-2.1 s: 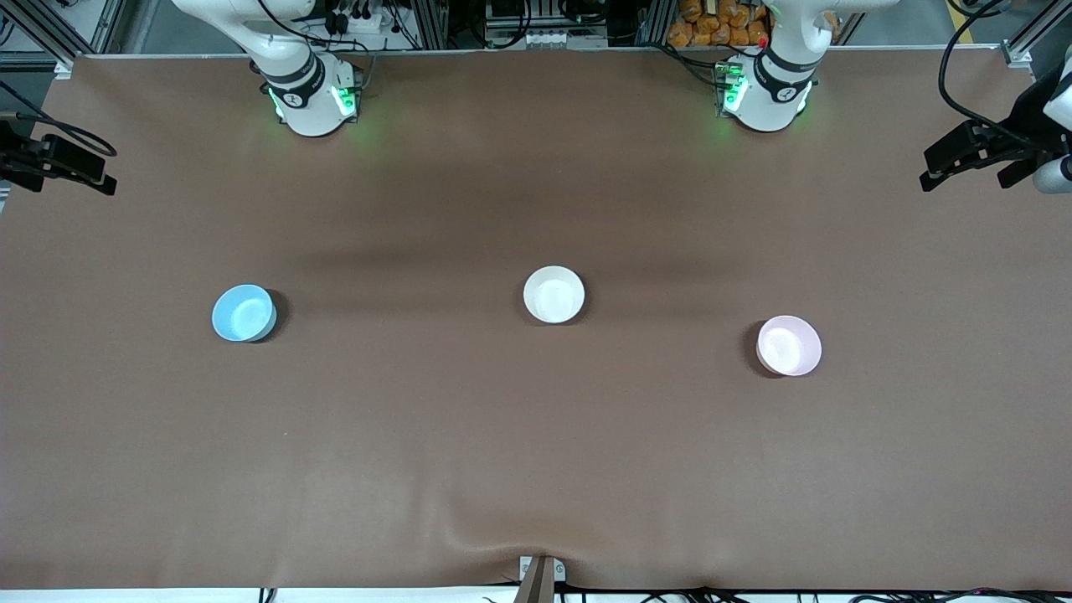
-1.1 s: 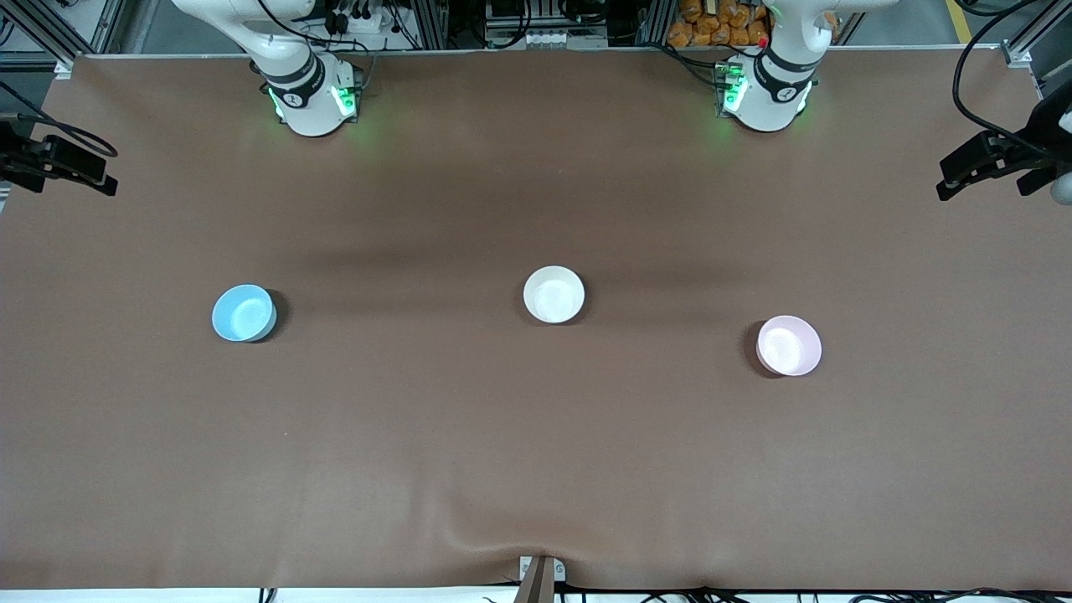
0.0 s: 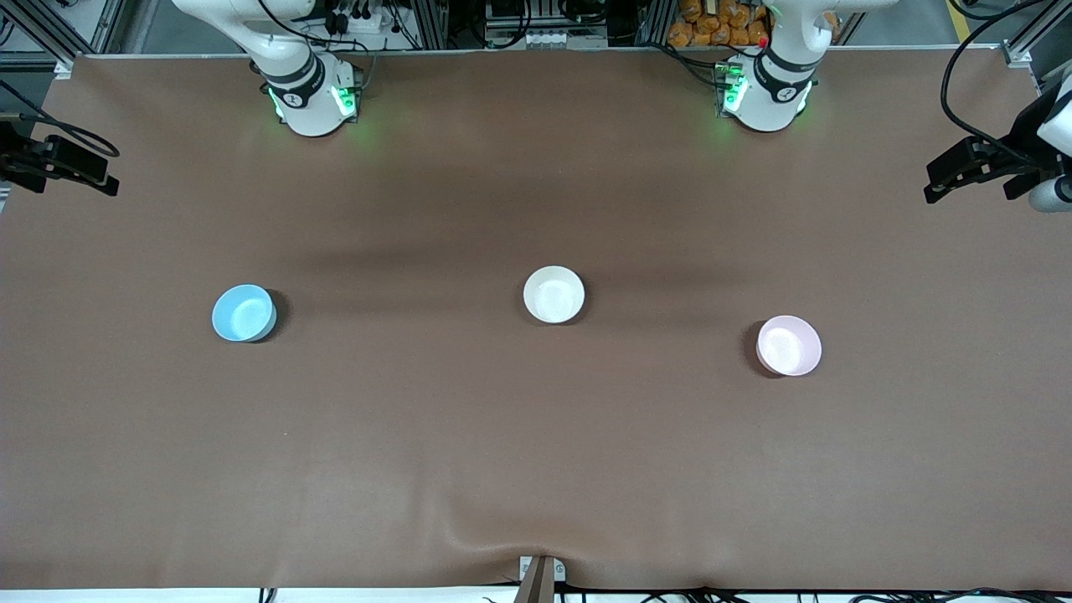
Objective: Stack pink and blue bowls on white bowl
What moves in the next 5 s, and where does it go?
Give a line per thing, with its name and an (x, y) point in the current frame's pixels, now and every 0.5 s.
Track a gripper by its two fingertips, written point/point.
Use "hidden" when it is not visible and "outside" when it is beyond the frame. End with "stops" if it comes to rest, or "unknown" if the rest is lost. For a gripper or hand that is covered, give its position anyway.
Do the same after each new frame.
pink bowl: (789, 345) (789, 345) (789, 345) (789, 345) (789, 345) (789, 345) (789, 345) (789, 343) (790, 338) (761, 335) (659, 303)
robot's left gripper: (930, 198)/(1003, 193) (931, 203)/(1003, 198) (923, 223)/(995, 219) (918, 224)/(989, 220) (905, 243)/(973, 240) (866, 285)/(928, 283) (834, 323)/(887, 321) (808, 328)/(853, 325) (797, 331)/(817, 330) (789, 341)/(791, 341) (687, 315)/(688, 315)

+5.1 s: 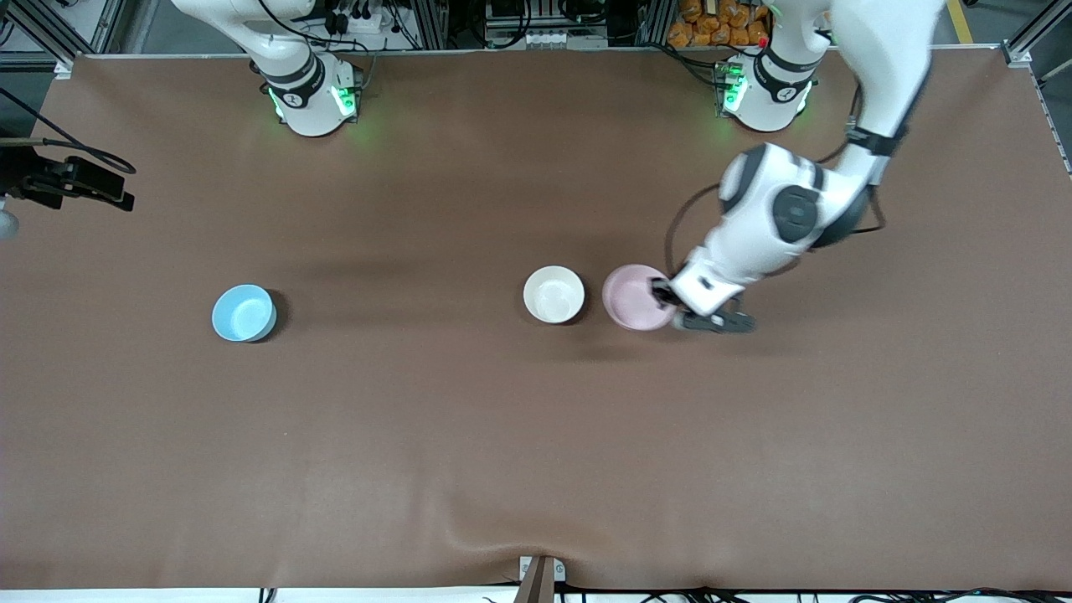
pink bowl: (638, 296) (602, 285) (566, 274) (551, 275) (549, 283) (551, 290) (556, 293) stops
robot's left gripper: (662, 305)/(664, 305) (599, 279)/(601, 279) (576, 272)/(577, 272) (574, 278)/(575, 277) (573, 283)/(574, 283) (574, 288)/(577, 288) (560, 295)/(591, 289) (646, 305)/(693, 289) (814, 315)/(870, 297) (906, 275)/(971, 263) (910, 215)/(983, 205)
robot's right gripper: (63, 202)/(129, 204) (67, 207)/(132, 209) (76, 217)/(140, 219) (95, 230)/(157, 231) (149, 267)/(203, 268) (186, 287)/(235, 288) (187, 303)/(232, 308) (194, 316)/(236, 322) (193, 311)/(234, 313) (206, 311)/(228, 312) (217, 312)/(218, 313)

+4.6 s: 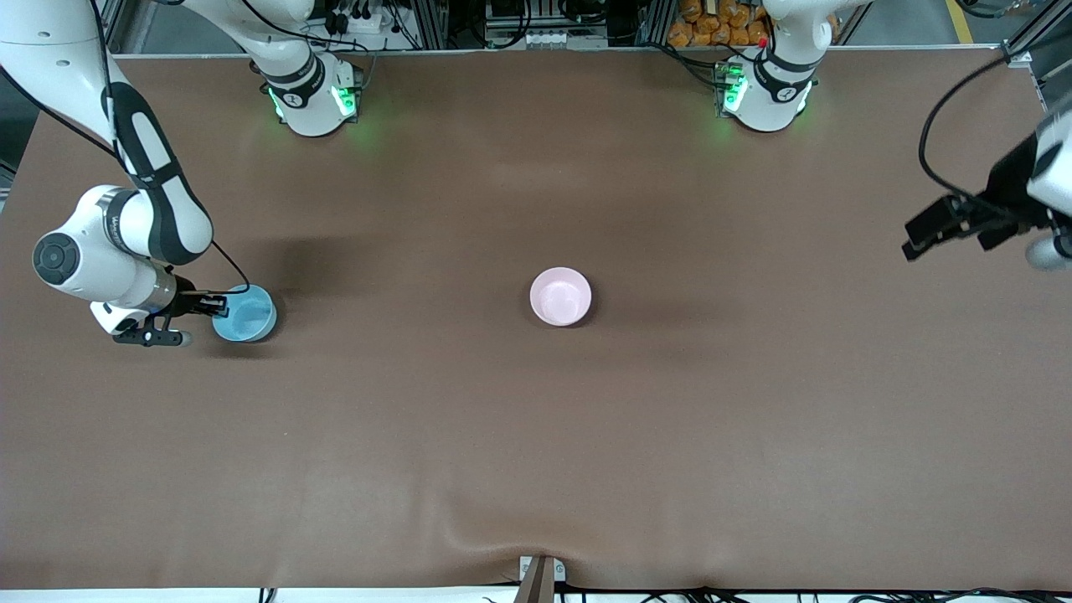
blue bowl: (245, 313) (245, 312) (246, 311) (266, 305) (321, 306) (388, 294) (456, 281) (508, 274) (533, 277) (557, 279) (564, 282)
robot's left gripper: (909, 253)/(978, 243) (933, 209)/(1006, 198) (956, 200)/(1031, 189) (945, 209)/(1017, 199) stops
robot's right gripper: (212, 312)/(224, 312) (215, 313)/(217, 313) (215, 310)/(216, 310) (232, 306)/(234, 306) (287, 306)/(288, 306) (359, 296)/(361, 296) (435, 272)/(436, 272) (480, 267)/(482, 267) (525, 266)/(526, 267) (532, 273)/(533, 273) (535, 276)/(536, 277)

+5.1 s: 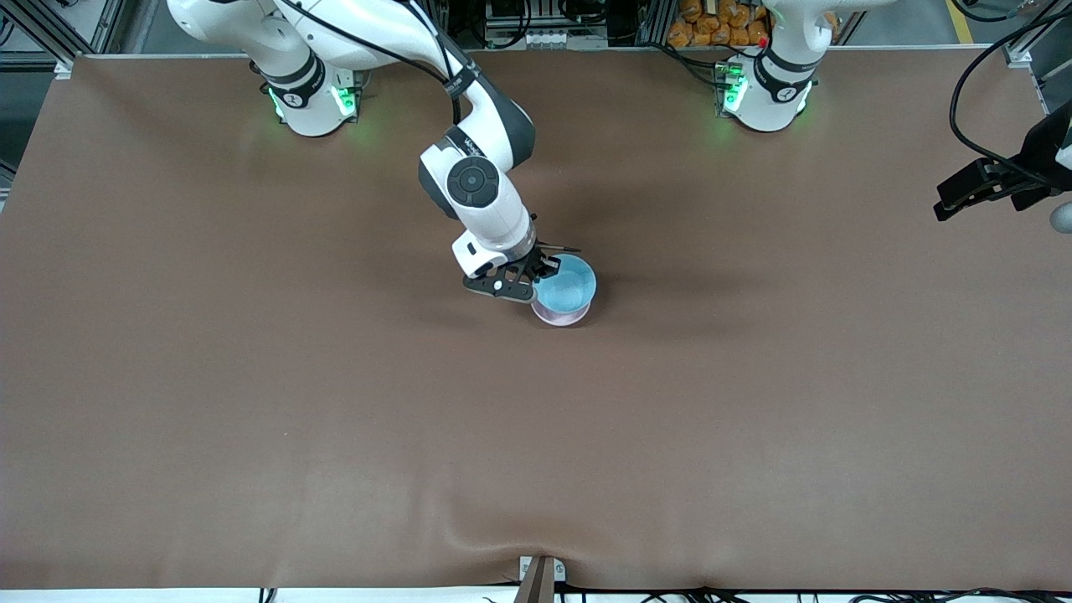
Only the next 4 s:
robot's left gripper: (941, 215)/(1012, 204) (941, 215)/(1012, 204) (941, 215)/(1012, 205) (941, 215)/(1011, 205) (942, 212)/(1014, 202) (930, 211)/(1002, 202) (900, 207)/(972, 203) (898, 202)/(968, 196) (903, 196)/(973, 189)
robot's right gripper: (535, 277)/(537, 277) (537, 278)/(538, 279) (530, 279)/(547, 282) (499, 278)/(543, 287) (437, 284)/(483, 292) (310, 294)/(358, 302) (191, 272)/(242, 273) (133, 233)/(191, 227) (87, 194)/(149, 187)

